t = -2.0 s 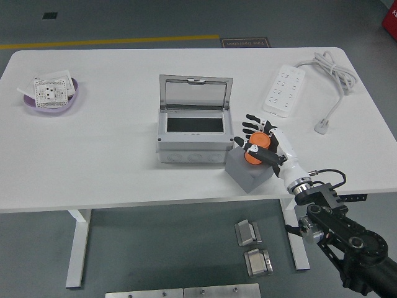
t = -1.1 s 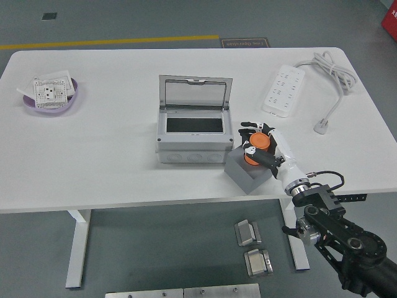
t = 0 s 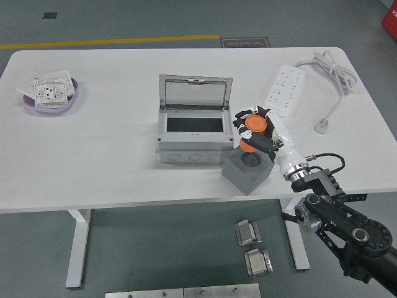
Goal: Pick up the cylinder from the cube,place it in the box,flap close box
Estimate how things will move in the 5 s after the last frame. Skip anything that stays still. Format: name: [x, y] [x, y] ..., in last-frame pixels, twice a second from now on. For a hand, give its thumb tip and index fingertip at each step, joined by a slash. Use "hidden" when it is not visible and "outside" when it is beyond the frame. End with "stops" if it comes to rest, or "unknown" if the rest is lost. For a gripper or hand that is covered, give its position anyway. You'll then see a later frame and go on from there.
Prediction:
orange cylinder: [252, 133] [219, 110] [189, 100] [204, 103] [205, 108] [201, 116] [190, 124] [182, 129] [181, 129] [188, 126] [190, 125]
black and white robot hand: [240, 129]/[236, 116] [200, 113]/[193, 102] [171, 109]/[163, 95] [187, 109]/[180, 99] [187, 114]/[180, 102] [184, 121]/[177, 104] [177, 128]/[176, 101] [169, 111]/[172, 77] [165, 80]/[169, 45] [171, 83]/[177, 55] [173, 96]/[180, 69]

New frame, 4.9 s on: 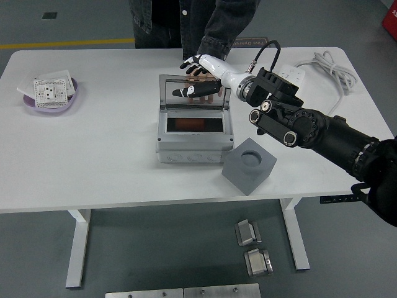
transparent hinged box lid: [195, 92] [195, 98] [194, 109] [193, 118] stops
black and white robot hand: [173, 93]/[181, 67] [173, 111]/[178, 82] [175, 129]/[177, 98] [180, 140]/[181, 108] [196, 139]/[201, 108] [237, 123]/[239, 95] [293, 122]/[275, 96] [301, 115]/[277, 92] [300, 111]/[273, 87] [306, 105]/[278, 79] [314, 100]/[287, 73]
human hand: [185, 86]/[190, 102] [184, 86]/[189, 99] [184, 88]/[188, 98] [185, 89]/[189, 101] [175, 77]/[187, 87] outside outside outside outside outside outside

